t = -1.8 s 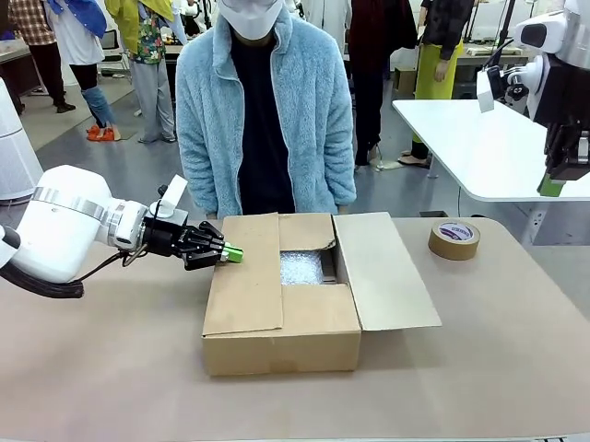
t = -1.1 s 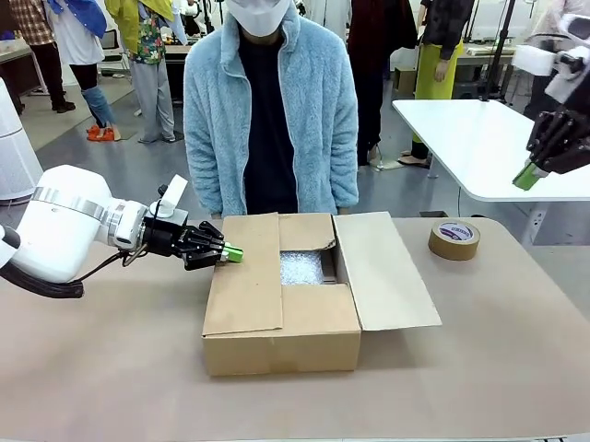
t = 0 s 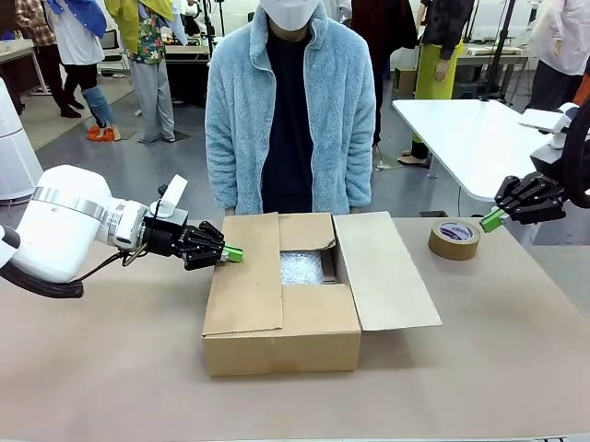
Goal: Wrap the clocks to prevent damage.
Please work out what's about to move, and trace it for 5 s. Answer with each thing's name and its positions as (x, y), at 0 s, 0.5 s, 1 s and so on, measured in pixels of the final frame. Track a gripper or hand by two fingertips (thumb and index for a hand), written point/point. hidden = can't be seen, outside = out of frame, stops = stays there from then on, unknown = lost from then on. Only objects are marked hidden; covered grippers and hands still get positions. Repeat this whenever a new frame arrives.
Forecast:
brown cardboard box: (305, 290) (305, 290) (305, 290) (305, 290) (305, 289) (303, 287) (294, 287) (284, 290) (281, 293) stops
hand on the right: (351, 224)/(355, 235) (351, 223)/(354, 234) (350, 223)/(354, 234) (350, 223)/(354, 234) (350, 223)/(354, 234) (350, 223)/(354, 234) (350, 223)/(354, 234) (350, 223)/(354, 234) (351, 223)/(355, 234) (415, 208)/(428, 216) (434, 214)/(451, 220)
robot's right gripper: (484, 227)/(484, 227) (474, 235)/(474, 235) (443, 252)/(444, 253) (425, 269)/(425, 269) (410, 276)/(410, 276) (406, 258)/(406, 259) (372, 253)/(372, 254) (344, 253)/(344, 253) (337, 253)/(338, 253) (333, 256)/(333, 256) (330, 257)/(330, 257)

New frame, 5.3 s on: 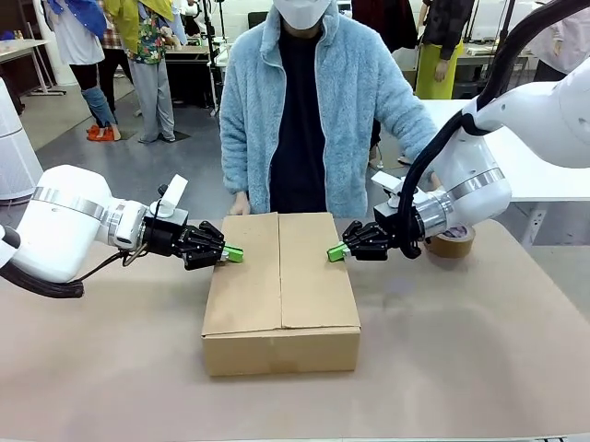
brown packing tape roll: (450, 238) (330, 173) (277, 174) (266, 191) (270, 196) (276, 205) (280, 224) (279, 229) (279, 235) stops
hand on the left: (248, 215)/(240, 224) (277, 153)/(286, 147) (264, 155)/(273, 150) (251, 169)/(258, 167) (260, 180)/(265, 180) (273, 208)/(274, 216) (276, 285)/(272, 297) (281, 310)/(278, 325) (287, 336)/(284, 354) (298, 341)/(289, 350) (315, 327)/(291, 354)
hand on the right: (437, 222)/(454, 227) (327, 152)/(337, 163) (278, 150)/(283, 162) (265, 164)/(271, 178) (266, 166)/(276, 183) (271, 176)/(284, 193) (278, 197)/(289, 213) (277, 208)/(291, 223) (275, 220)/(292, 234) (275, 223)/(293, 236) (270, 211)/(289, 226)

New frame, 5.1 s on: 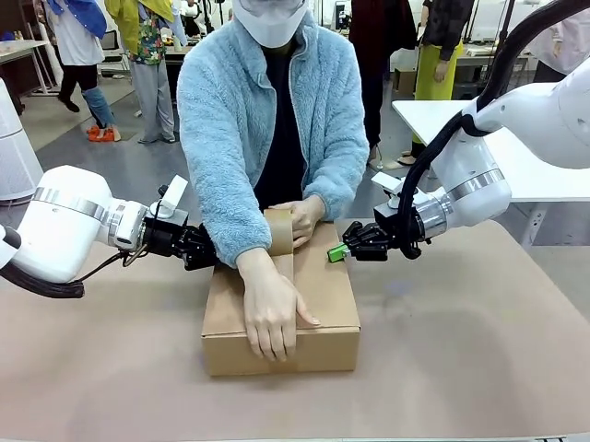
brown packing tape roll: (278, 236) (280, 216) (279, 203) (278, 197) (279, 198) (279, 210) (288, 214) (317, 209) (346, 203) (385, 214) (431, 235)
hand on the left: (319, 323)/(291, 355) (318, 320)/(290, 355) (317, 319)/(290, 355) (317, 317)/(290, 354) (316, 316)/(291, 353) (314, 310)/(292, 349) (308, 292)/(292, 328) (295, 260)/(292, 286) (282, 228)/(292, 244) (261, 217)/(270, 229) (232, 221)/(233, 230)
hand on the right: (269, 208)/(288, 224) (277, 188)/(289, 203) (277, 172)/(288, 190) (276, 168)/(286, 182) (277, 175)/(288, 186) (278, 192)/(288, 202) (286, 198)/(296, 206) (311, 194)/(324, 202) (336, 191)/(351, 198) (346, 197)/(360, 204) (344, 209)/(357, 216)

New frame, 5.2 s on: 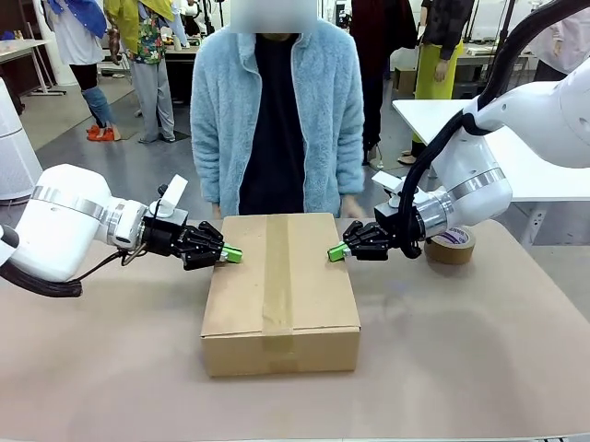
brown cardboard box: (281, 295) (281, 295) (281, 295) (281, 295) (279, 287) (281, 250) (311, 193) (371, 150) (422, 131) (478, 128) (498, 138)
hand on the left: (221, 222)/(218, 231) (211, 227)/(206, 239) (212, 226)/(210, 244) (213, 225)/(214, 249) (219, 214)/(216, 240) (229, 183)/(217, 211) (259, 151)/(258, 175) (324, 131)/(336, 147) (378, 122)/(396, 134) (434, 123)/(453, 131) (464, 134)/(487, 146)
hand on the right: (343, 214)/(356, 221) (332, 218)/(336, 229) (331, 215)/(341, 241) (331, 211)/(346, 252) (324, 203)/(340, 234) (315, 182)/(333, 206) (322, 150)/(336, 168) (352, 121)/(357, 133) (376, 108)/(385, 117) (419, 109)/(429, 116) (447, 110)/(454, 121)
robot's left gripper: (241, 257)/(241, 257) (171, 210)/(171, 210) (109, 174)/(109, 174) (110, 175)/(111, 174) (110, 175)/(111, 174) (110, 175)/(111, 174) (97, 179)/(113, 162) (88, 174)/(109, 152) (88, 173)/(109, 153) (87, 173)/(109, 152) (76, 165)/(85, 148)
robot's right gripper: (331, 254)/(331, 255) (358, 225)/(358, 225) (389, 177)/(389, 177) (388, 178)/(389, 178) (388, 178)/(389, 178) (388, 178)/(389, 178) (386, 169)/(400, 179) (388, 168)/(405, 180) (390, 170)/(407, 181) (392, 170)/(408, 181) (436, 152)/(433, 161)

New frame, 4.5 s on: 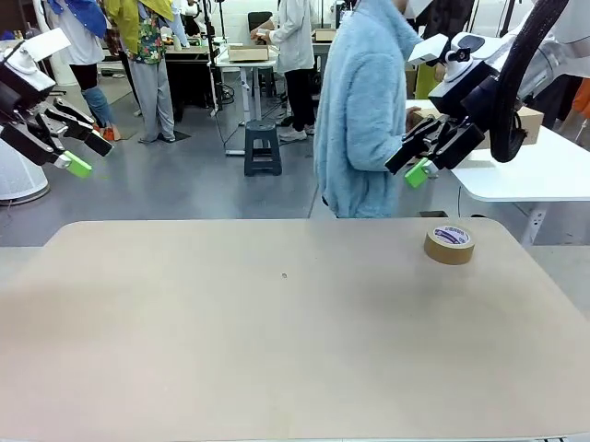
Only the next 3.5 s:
brown cardboard box: (478, 128) (498, 138) (513, 141) stops
hand on the left: (434, 123)/(453, 131) (464, 134)/(487, 146) (475, 139)/(496, 151) stops
hand on the right: (419, 109)/(429, 116) (447, 110)/(454, 121) (458, 117)/(464, 128) (458, 118)/(463, 128) (457, 118)/(462, 128) (456, 120)/(462, 128) (454, 124)/(462, 130) (453, 127)/(462, 131)
robot's left gripper: (87, 173)/(109, 152) (76, 165)/(85, 148) (49, 156)/(55, 140) (38, 153)/(47, 136) stops
robot's right gripper: (392, 170)/(408, 181) (436, 152)/(433, 161) (469, 151)/(459, 163) (473, 156)/(464, 168) stops

